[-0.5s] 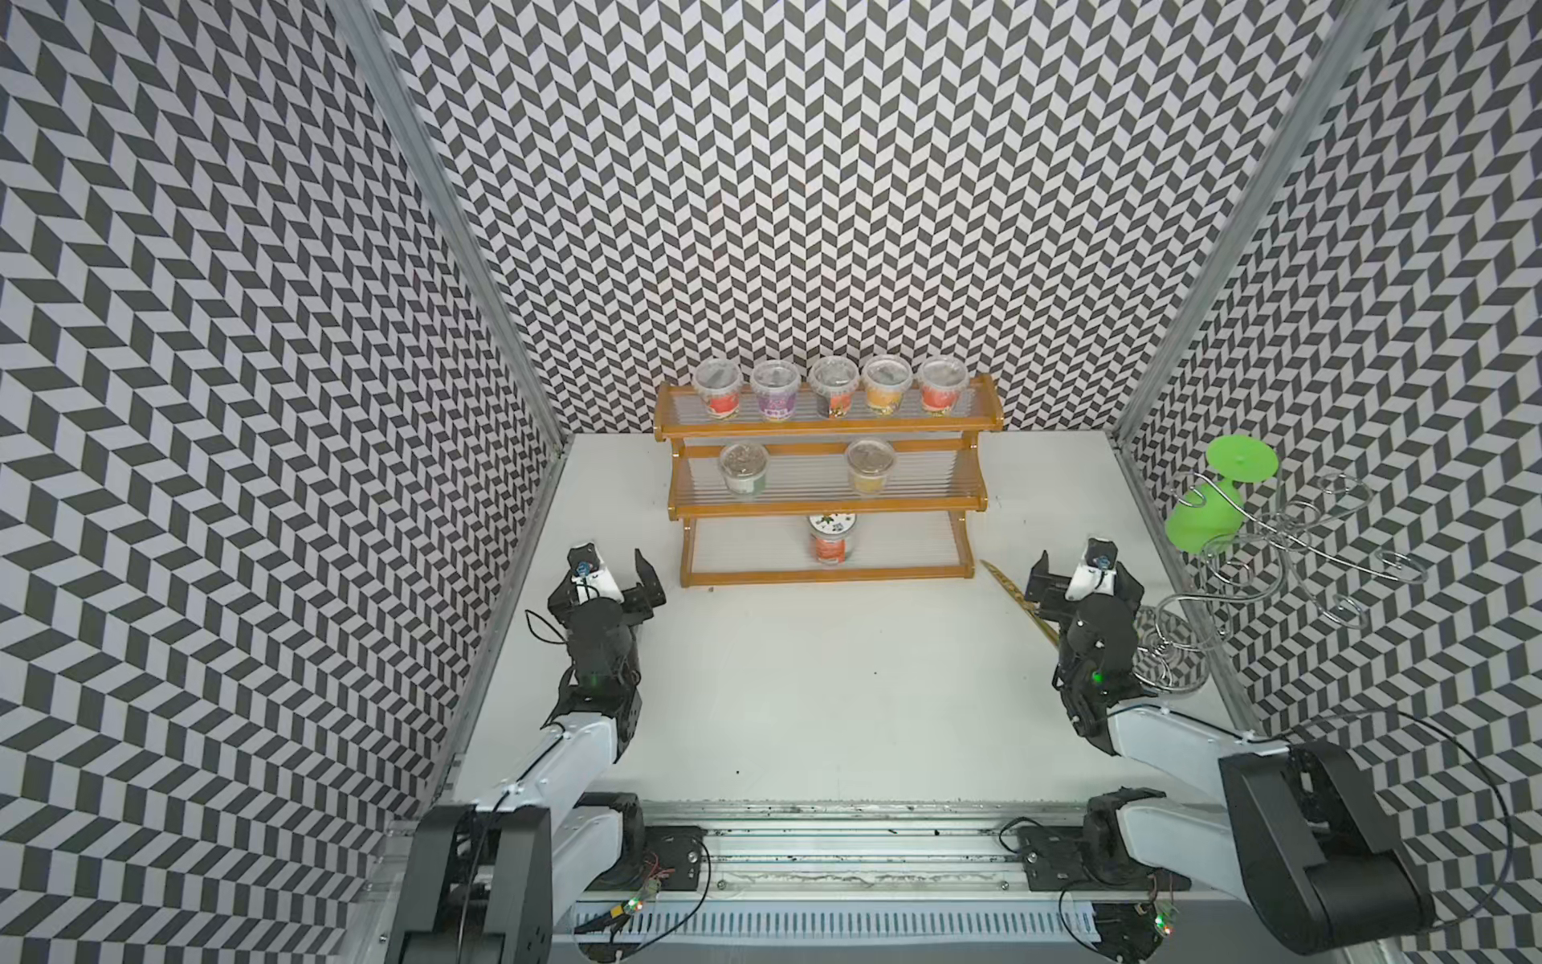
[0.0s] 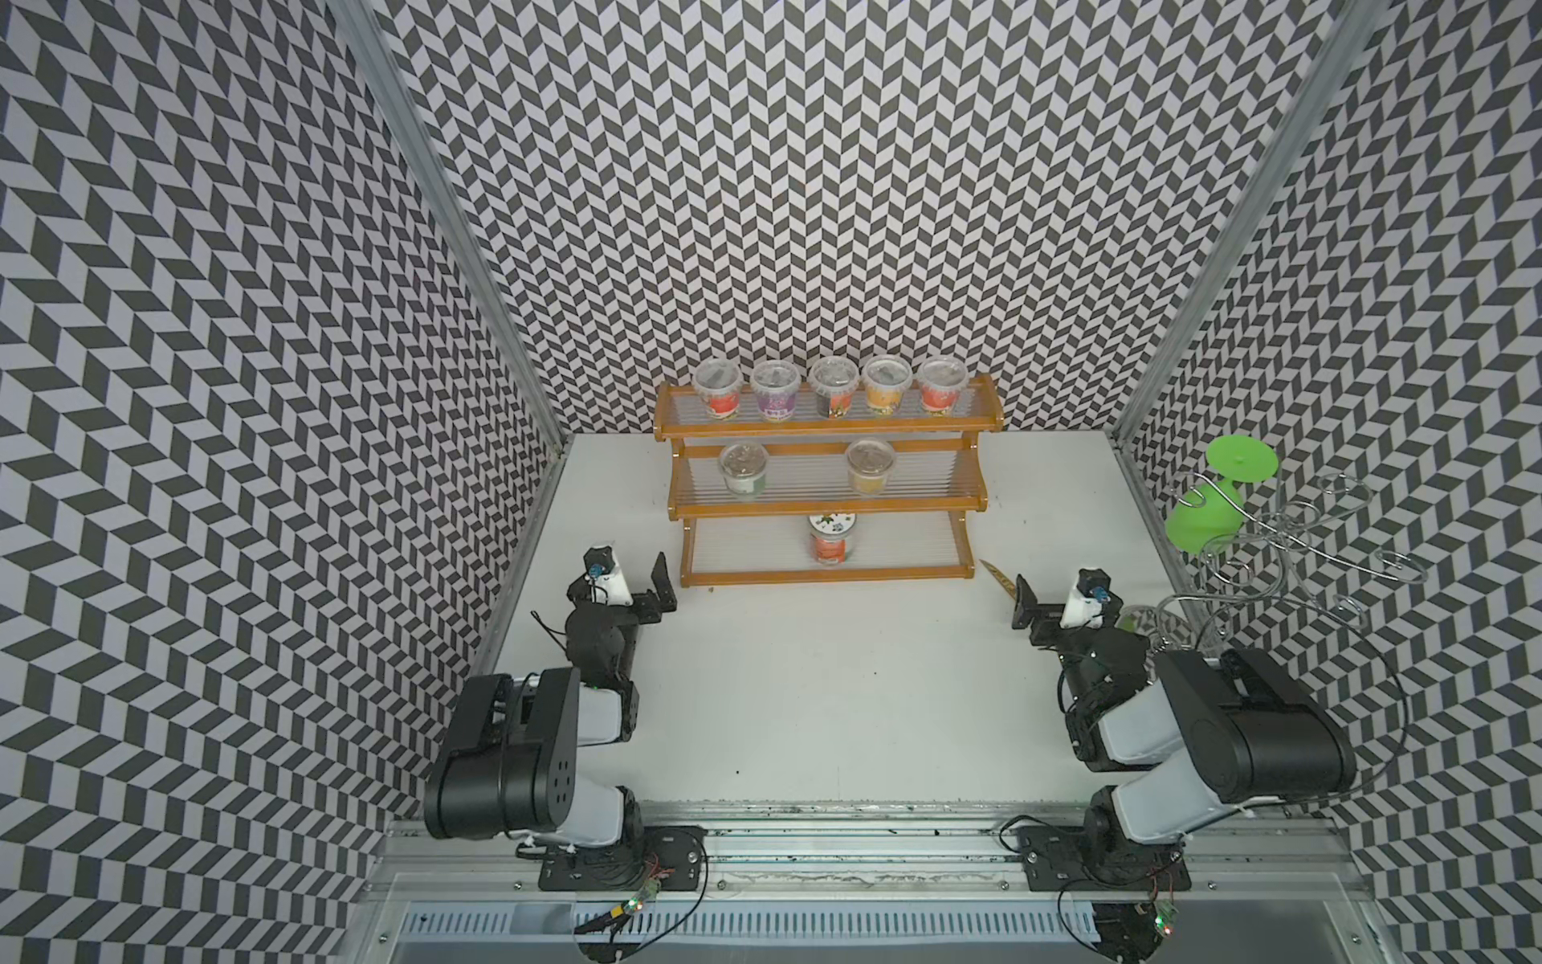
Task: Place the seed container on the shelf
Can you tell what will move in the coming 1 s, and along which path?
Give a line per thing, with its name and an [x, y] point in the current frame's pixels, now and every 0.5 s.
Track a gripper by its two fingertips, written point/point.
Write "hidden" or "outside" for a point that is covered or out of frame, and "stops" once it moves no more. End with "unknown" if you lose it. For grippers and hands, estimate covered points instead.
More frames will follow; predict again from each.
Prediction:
robot's right gripper: [1021, 576]/[1084, 577] [1033, 545]/[1097, 555] [1024, 546]/[1087, 552]

